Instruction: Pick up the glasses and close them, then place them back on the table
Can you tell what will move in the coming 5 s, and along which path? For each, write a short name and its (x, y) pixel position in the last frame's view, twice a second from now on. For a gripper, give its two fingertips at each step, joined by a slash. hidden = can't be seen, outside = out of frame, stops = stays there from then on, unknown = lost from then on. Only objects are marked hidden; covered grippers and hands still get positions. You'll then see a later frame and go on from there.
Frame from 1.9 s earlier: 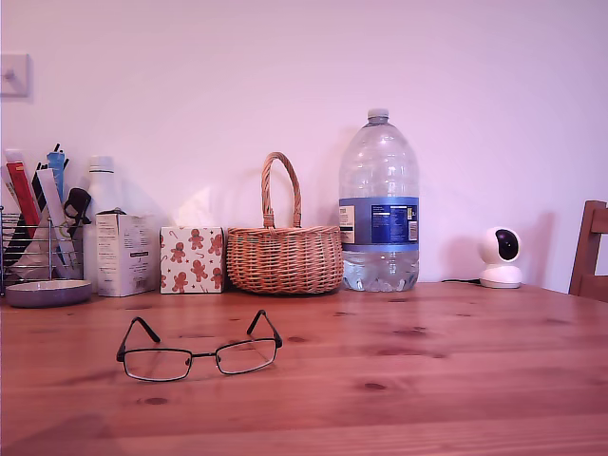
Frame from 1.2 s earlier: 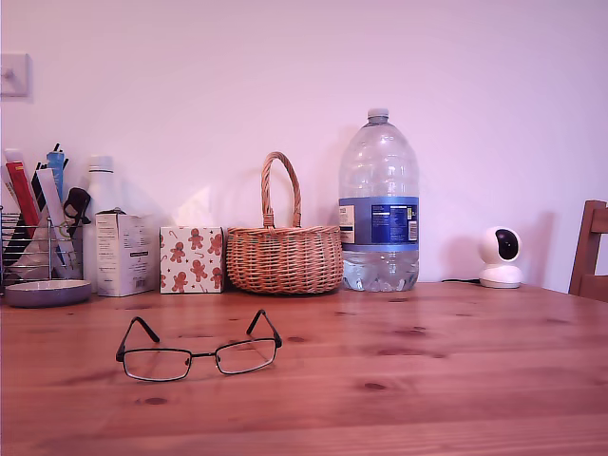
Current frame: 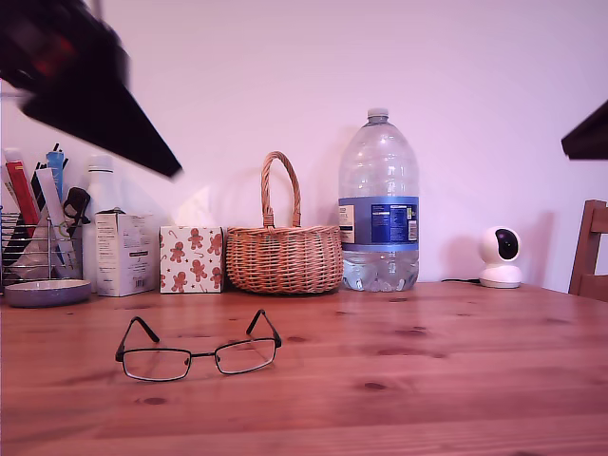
black-framed glasses: (199, 350) (199, 350) (199, 350) (199, 350) (199, 350) (200, 351) (194, 346) (208, 294) (253, 169) (272, 92) (291, 133)
robot's left gripper: (172, 169)/(173, 170) (198, 291)/(199, 305) (207, 341)/(206, 361) (209, 344)/(209, 364) (211, 354)/(212, 365) (211, 365)/(211, 372) (214, 361)/(214, 362) (212, 324)/(212, 324) (280, 140)/(281, 139) outside (282, 89)/(281, 86)
robot's right gripper: (569, 150)/(570, 151) (560, 142)/(561, 143) (541, 163)/(541, 164) (531, 168)/(532, 168) (531, 170)/(531, 171) (531, 170)/(531, 171) (531, 170)/(531, 171) (536, 170)/(536, 171) (519, 126)/(530, 135) (473, 100)/(501, 115) (433, 157)/(470, 150)

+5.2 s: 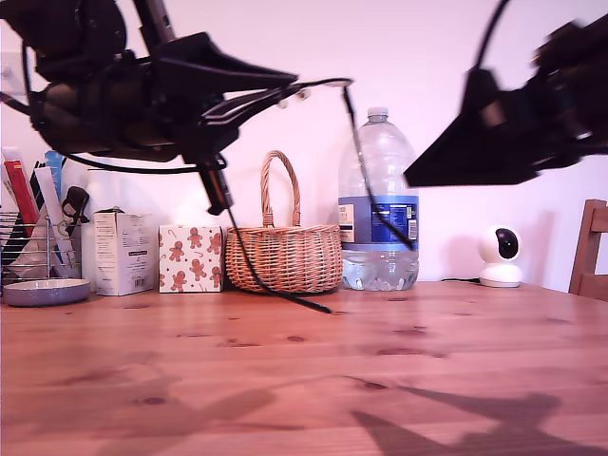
black-framed glasses: (299, 160) (312, 154) (296, 150) (271, 142) (271, 142) (278, 140) (285, 139) (287, 140) (285, 133) (285, 116) (292, 120)
robot's left gripper: (296, 83)/(295, 80) (307, 76)/(306, 74) (300, 82)/(299, 79) (292, 86)/(291, 83) (292, 85)/(292, 83) (301, 82)/(301, 79) (311, 76)/(311, 74) (309, 79)/(309, 76) (309, 78)/(309, 76) (300, 81)/(300, 79) (299, 82)/(299, 80)
robot's right gripper: (408, 177)/(445, 169) (333, 213)/(367, 209) (252, 184)/(280, 217) (265, 276)/(297, 296) (250, 263)/(290, 251) (226, 210)/(269, 202) (212, 272)/(260, 259) (289, 297)/(331, 272) (326, 283)/(365, 256) (356, 206)/(392, 180) (424, 89)/(465, 68)

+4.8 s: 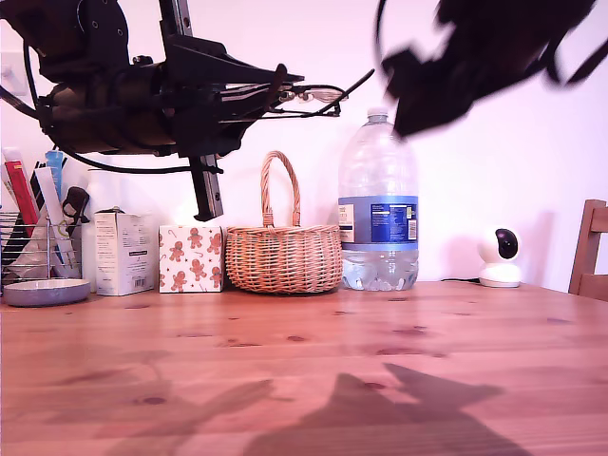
black-framed glasses: (290, 99) (295, 153) (298, 233) (299, 260) (299, 265) (295, 325) (291, 354) (295, 371) (296, 374) (299, 374) (304, 373)
robot's left gripper: (300, 81)/(300, 80) (302, 139)/(302, 137) (309, 235)/(309, 234) (320, 249)/(321, 247) (318, 254)/(319, 253) (319, 304)/(319, 303) (313, 345)/(314, 344) (301, 356)/(311, 347) (290, 339)/(307, 328) (278, 297)/(278, 297) (213, 205)/(213, 205)
robot's right gripper: (398, 137)/(436, 114) (461, 82)/(485, 72) outside outside outside outside outside outside outside outside outside

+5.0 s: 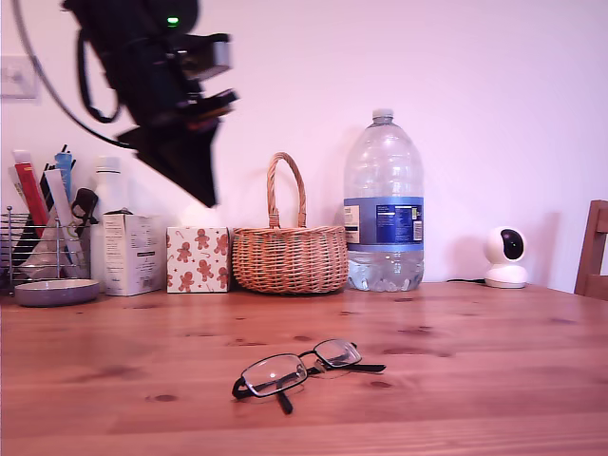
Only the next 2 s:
robot's left gripper: (213, 205)/(213, 205) (161, 104)/(161, 104) (137, 53)/(137, 53) (71, 94)/(71, 94) outside

